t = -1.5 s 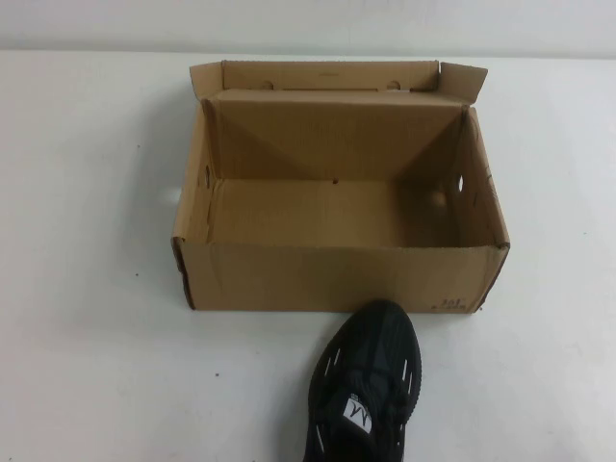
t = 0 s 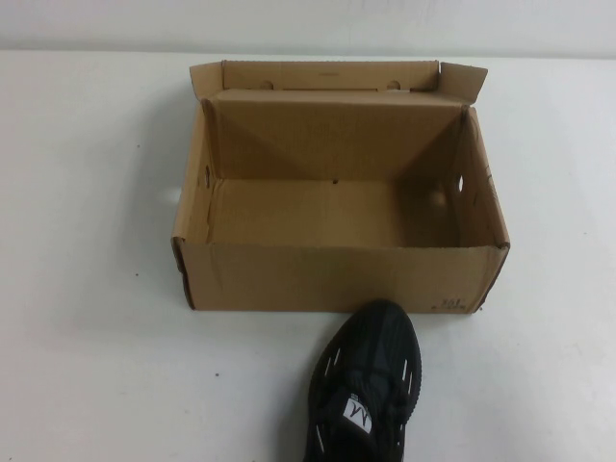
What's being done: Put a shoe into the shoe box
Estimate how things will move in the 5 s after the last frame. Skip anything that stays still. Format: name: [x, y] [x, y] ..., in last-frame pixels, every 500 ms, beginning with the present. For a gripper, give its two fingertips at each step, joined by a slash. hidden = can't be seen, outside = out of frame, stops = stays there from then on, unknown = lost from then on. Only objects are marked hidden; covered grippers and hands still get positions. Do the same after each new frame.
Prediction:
robot's right gripper: outside outside outside outside outside outside [534, 306]/[534, 305] [388, 410]/[403, 363] [352, 435]/[374, 382] [346, 447]/[364, 384] [343, 451]/[362, 391]

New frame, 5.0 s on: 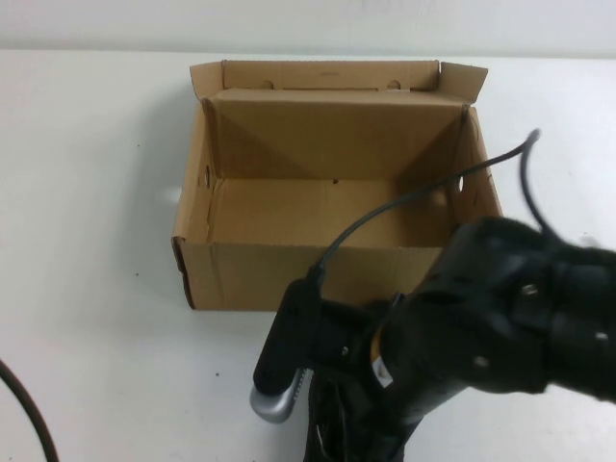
black sneaker: [363, 395] [321, 397] [280, 399] [227, 342] [265, 248] [304, 218] [298, 223] [301, 198] [302, 179] [293, 179] [289, 184]
robot's left gripper: outside outside outside outside outside/[44, 321] [73, 226]/[114, 295] [119, 188]/[155, 237] [199, 177]/[238, 226] [250, 144]/[294, 186] [270, 138]/[315, 179] [265, 148]/[304, 184]
robot's right gripper: [343, 451]/[362, 391] [366, 416]/[367, 413] [302, 394]/[303, 393] [264, 263]/[266, 261] [325, 156]/[326, 155] [349, 144]/[351, 143] [333, 179]/[334, 178] [347, 117]/[348, 116] [353, 113]/[355, 113] [326, 125]/[328, 125] [332, 119]/[333, 119]

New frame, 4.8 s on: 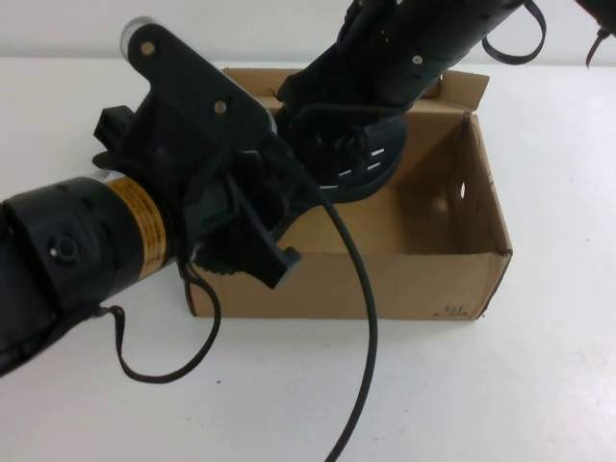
black sneaker: [292, 185] [286, 184] [280, 182] [274, 181] [265, 212] [271, 246] [278, 280] [271, 273] [266, 269] [276, 273] [321, 256]
robot's left gripper: [267, 147]/[307, 183] [272, 162]/[286, 174] [275, 169]/[278, 172] [251, 171]/[253, 174] [196, 204]/[198, 208] [187, 237]/[189, 241] [201, 273]/[203, 277] [193, 269]/[195, 273] [191, 250]/[193, 255] [191, 234]/[198, 249] [159, 142]/[233, 218]
robot's right gripper: [330, 124]/[331, 124] [328, 101]/[329, 101] [314, 103]/[320, 100] [264, 66]/[301, 26] [328, 55]/outside [341, 237]/[346, 176] [330, 250]/[337, 174] [309, 259]/[322, 189] [298, 245]/[309, 200] [301, 227]/[303, 221] [332, 229]/[334, 225]

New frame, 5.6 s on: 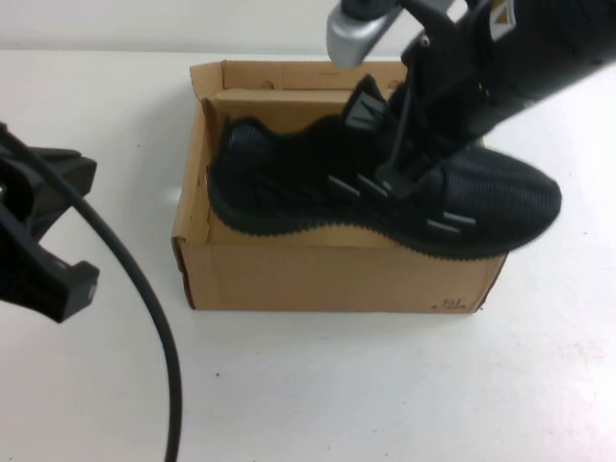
black sneaker: [382, 183] [352, 128] [319, 149] [324, 159] [330, 169] [334, 178] [336, 185] [336, 186] [336, 180] stops
brown cardboard shoe box: [341, 191] [342, 194] [343, 197] [345, 195] [347, 193] [350, 191] [351, 190] [351, 185] [349, 179] stops
robot's left gripper: [89, 175]/[90, 176] [74, 196]/[74, 196] [61, 213]/[61, 213] [60, 214]/[60, 215] [69, 219]/[69, 220] [69, 220]/[69, 220] [67, 223]/[67, 223] [19, 240]/[19, 241] [8, 179]/[9, 180] [59, 196]/[59, 196] [135, 223]/[136, 224]
robot's right gripper: [381, 147]/[384, 143] [364, 97]/[366, 94] [326, 120]/[327, 118] [333, 142]/[334, 140] [333, 121]/[334, 119] [334, 148]/[335, 145] [328, 145]/[340, 127] [364, 25]/[365, 23] outside outside outside

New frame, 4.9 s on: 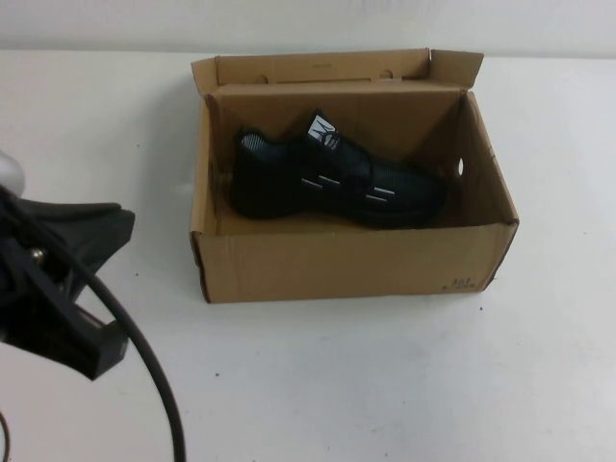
robot's left gripper: [131, 227]/[131, 228] [133, 227]/[133, 227] [120, 239]/[120, 239] [77, 251]/[77, 251] outside outside outside outside outside stops

